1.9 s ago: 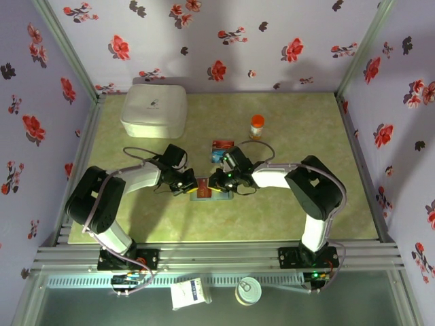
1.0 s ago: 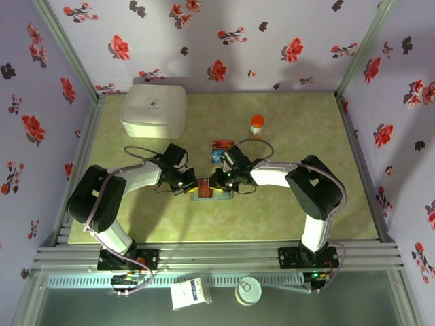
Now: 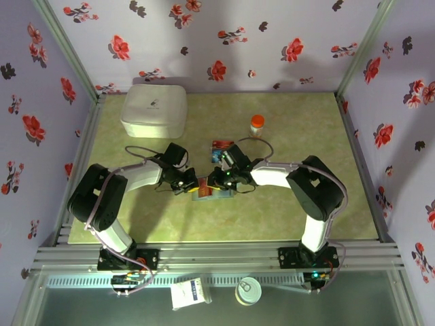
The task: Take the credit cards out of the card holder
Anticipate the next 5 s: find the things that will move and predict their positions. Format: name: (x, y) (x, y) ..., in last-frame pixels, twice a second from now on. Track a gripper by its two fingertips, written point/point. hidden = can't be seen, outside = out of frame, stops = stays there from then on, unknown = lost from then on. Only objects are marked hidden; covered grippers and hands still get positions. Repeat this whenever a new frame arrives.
red credit card: (205, 187) (205, 187) (210, 186) (215, 186) (217, 186) (215, 186) (216, 185) (218, 183) (223, 177) (229, 164) (227, 154)
robot's left gripper: (197, 187)/(197, 187) (197, 187)/(197, 187) (197, 187)/(197, 187) (198, 187)/(198, 187) (198, 187)/(198, 187) (198, 186)/(198, 186) (199, 186)/(199, 186) (199, 186)/(199, 186) (198, 186)/(199, 186) (194, 186)/(195, 185) (187, 189)/(189, 188)
robot's right gripper: (206, 184)/(209, 185) (208, 184)/(209, 185) (210, 183)/(210, 183) (217, 184)/(217, 184) (219, 181)/(219, 181) (216, 181)/(216, 181) (214, 183)/(215, 183) (217, 180)/(217, 180) (223, 176)/(223, 176) (229, 163)/(229, 163) (227, 143)/(227, 143)

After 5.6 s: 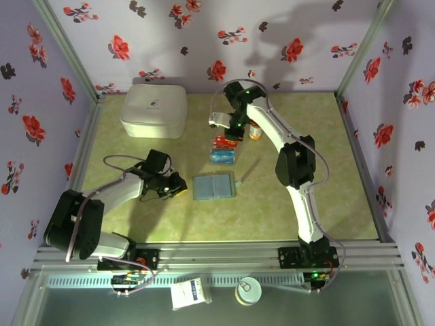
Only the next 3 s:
robot's left gripper: (183, 189)/(185, 188) (182, 190)/(183, 189) (174, 187)/(179, 184) (146, 176)/(168, 167) (121, 165)/(145, 157) (113, 159)/(137, 154) (117, 152)/(140, 149)
robot's right gripper: (226, 138)/(226, 138) (224, 141)/(225, 139) (228, 135)/(231, 129) (246, 152)/(263, 136) (272, 159)/(295, 152) (286, 149)/(310, 150) (289, 149)/(312, 152)

